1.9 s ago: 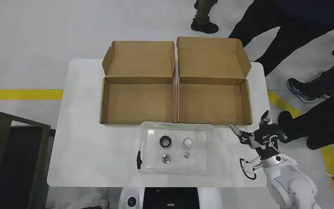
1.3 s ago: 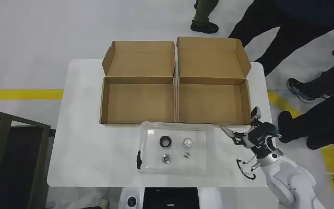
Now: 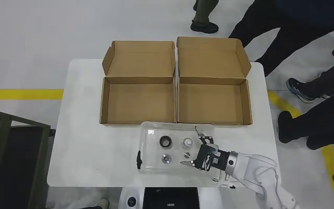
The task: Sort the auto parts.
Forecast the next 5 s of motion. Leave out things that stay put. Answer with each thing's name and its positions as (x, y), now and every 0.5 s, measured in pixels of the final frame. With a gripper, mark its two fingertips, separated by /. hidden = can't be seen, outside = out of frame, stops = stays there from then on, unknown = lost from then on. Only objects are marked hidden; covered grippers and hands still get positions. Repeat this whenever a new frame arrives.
white spray bottle: (187, 143) (187, 143) (187, 143) (186, 143) (189, 136) (195, 125) (205, 111) (204, 108) (196, 98) (192, 96) (190, 95)
robot's right gripper: (181, 165)/(193, 129) (181, 161)/(192, 130) (180, 155)/(188, 133) (180, 148)/(184, 139) (181, 144)/(186, 134) (195, 122)/(201, 115) (208, 107)/(212, 103) (200, 107)/(206, 103) (189, 97)/(196, 92) (187, 93)/(195, 88) (181, 99)/(200, 87)

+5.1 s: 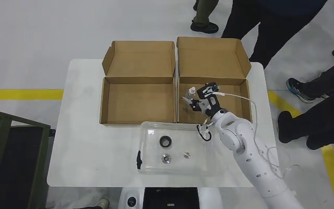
small metal-capped part: (187, 155) (187, 155) (187, 155) (187, 155) (187, 155) (187, 155) (187, 155) (187, 155) (187, 155) (183, 153) (181, 140)
robot's right gripper: (181, 99)/(204, 85) (182, 115)/(207, 92) (182, 151)/(200, 114) (183, 171)/(193, 131) (182, 176)/(189, 137) (184, 172)/(189, 139) (185, 166)/(188, 139) (185, 164)/(186, 144) (185, 159)/(185, 152) (181, 156)/(182, 152) (177, 145)/(178, 140)

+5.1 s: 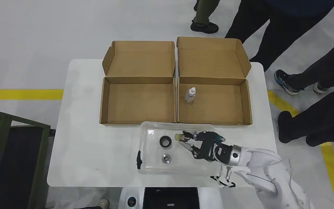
small metal-capped part: (181, 137) (207, 116) (211, 111) (211, 109) (208, 105) (206, 103) (204, 101) stops
robot's right gripper: (179, 140)/(181, 135) (205, 114)/(208, 110) (210, 113)/(213, 109) (210, 112)/(213, 108) (205, 103)/(207, 101) (204, 101)/(207, 98) (200, 103)/(203, 100) (194, 106)/(204, 96) (194, 103)/(210, 88) (187, 121)/(204, 95) (169, 145)/(181, 112)

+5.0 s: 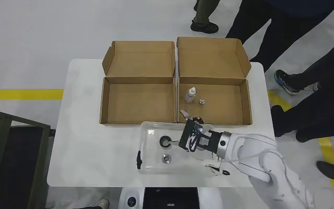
black cylindrical sleeve: (165, 142) (165, 142) (165, 142) (165, 142) (165, 142) (163, 142) (162, 137) (165, 129) (169, 121) (170, 117) (167, 112)
robot's right gripper: (169, 145)/(181, 112) (163, 162)/(169, 130) (162, 160)/(166, 135) (161, 155)/(166, 131) (161, 154)/(166, 131) (160, 150)/(163, 135) (158, 146)/(163, 132) (158, 138)/(165, 122) (161, 130)/(169, 116) (162, 125)/(170, 112) (162, 125)/(170, 112)

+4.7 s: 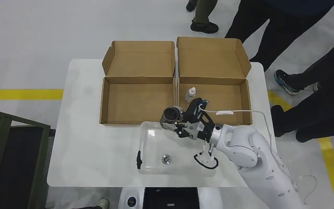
black cylindrical sleeve: (170, 116) (165, 109) (159, 102) (156, 96) (157, 92) (158, 95) (159, 97) stops
robot's right gripper: (162, 125)/(170, 112) (161, 123)/(169, 110) (152, 110)/(160, 98) (149, 103)/(158, 92) (151, 98)/(160, 88) (152, 99)/(160, 88) (151, 104)/(162, 89) (146, 100)/(161, 81) (144, 118)/(160, 86) (152, 150)/(161, 109) (156, 165)/(160, 128)

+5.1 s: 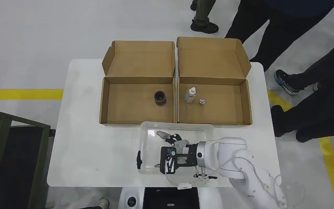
silver flanged metal part: hidden (166, 159) (166, 159) (166, 158) (166, 153) (162, 140) (163, 117) (171, 102) (170, 99) (164, 102) (159, 107)
robot's right gripper: (157, 169)/(159, 133) (162, 170)/(163, 142) (166, 171)/(166, 149) (163, 169)/(163, 150) (163, 160)/(163, 151) (157, 146)/(160, 136) (156, 121)/(161, 112) (165, 102)/(171, 96) (168, 99)/(174, 92) (159, 105)/(164, 97) (153, 109)/(157, 101)

